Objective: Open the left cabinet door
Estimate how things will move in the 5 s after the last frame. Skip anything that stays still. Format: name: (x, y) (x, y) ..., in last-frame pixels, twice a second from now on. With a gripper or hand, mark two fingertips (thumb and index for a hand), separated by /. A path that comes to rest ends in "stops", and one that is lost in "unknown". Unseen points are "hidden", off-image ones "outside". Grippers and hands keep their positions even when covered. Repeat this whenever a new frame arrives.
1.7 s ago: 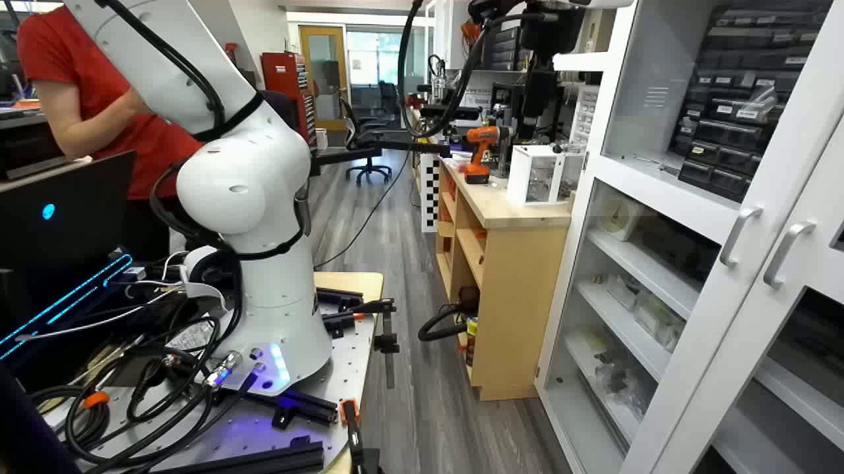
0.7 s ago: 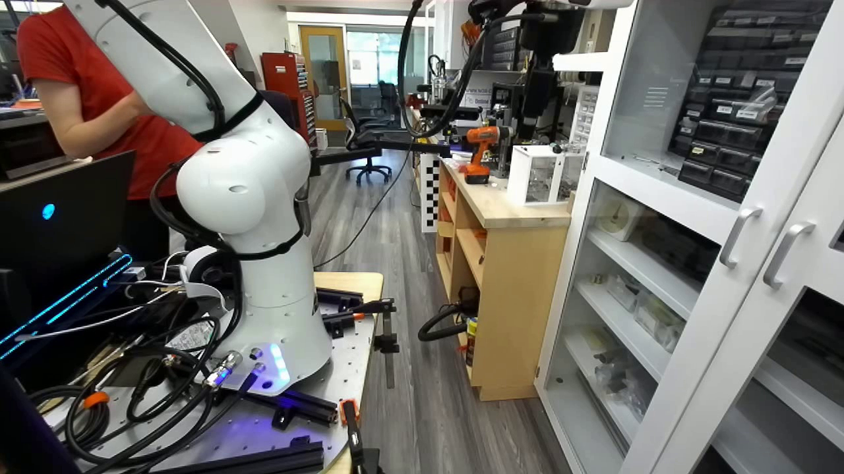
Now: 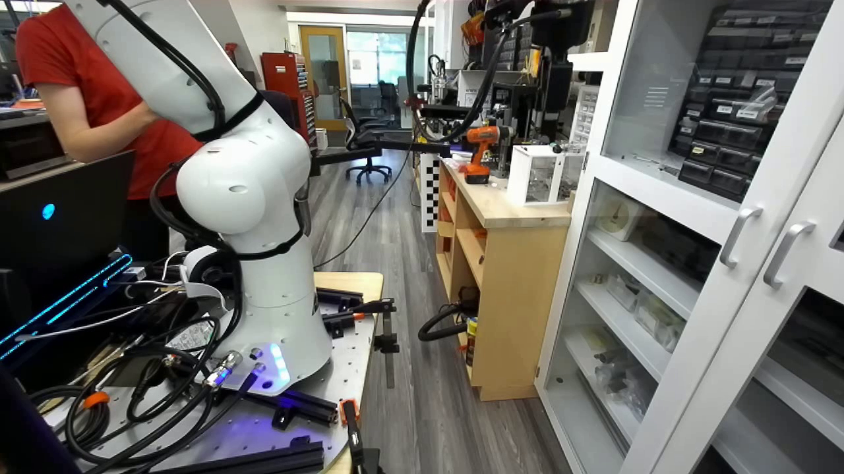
human hand: (166, 92)/(181, 101) (183, 103)/(198, 112) (180, 94)/(195, 103) (175, 82)/(191, 92) (170, 71)/(187, 80) outside outside outside outside (230, 106)/(246, 116) (234, 109)/(250, 119)
gripper: (548, 134)/(543, 113) (592, 132)/(575, 111) (635, 145)/(610, 126) (643, 155)/(615, 136) (648, 156)/(619, 139) (672, 170)/(637, 156) (689, 185)/(650, 173) (718, 184)/(675, 174) (743, 194)/(698, 182) (750, 214)/(706, 199) (757, 223)/(712, 207)

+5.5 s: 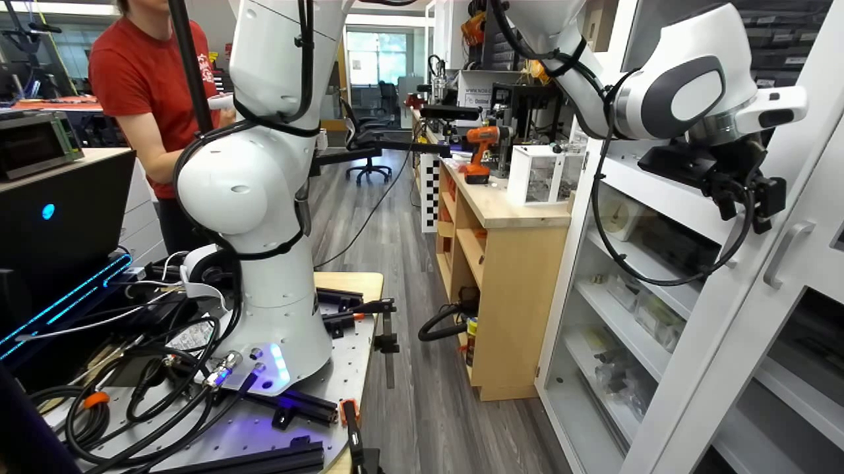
white glass-paned cabinet door: (673, 219) (673, 219) (669, 219) (661, 220) (650, 221) (634, 221) (624, 221) stops
human hand: (235, 107)/(251, 117) (227, 96)/(243, 107) (215, 86)/(232, 97) (197, 76)/(216, 87) (182, 66)/(202, 76) (177, 52)/(197, 63) (171, 45)/(191, 56) (162, 43)/(182, 55) (145, 41)/(165, 53) (118, 33)/(139, 45) (103, 37)/(126, 49)
gripper: (763, 230)/(731, 217) (754, 225)/(745, 221) (751, 225)/(743, 222) (734, 225)/(727, 222) (698, 224)/(693, 221) (658, 221)/(655, 218) (636, 219)/(634, 216) (624, 203)/(618, 199) (607, 167)/(590, 162) (614, 150)/(593, 149) (632, 124)/(606, 125)

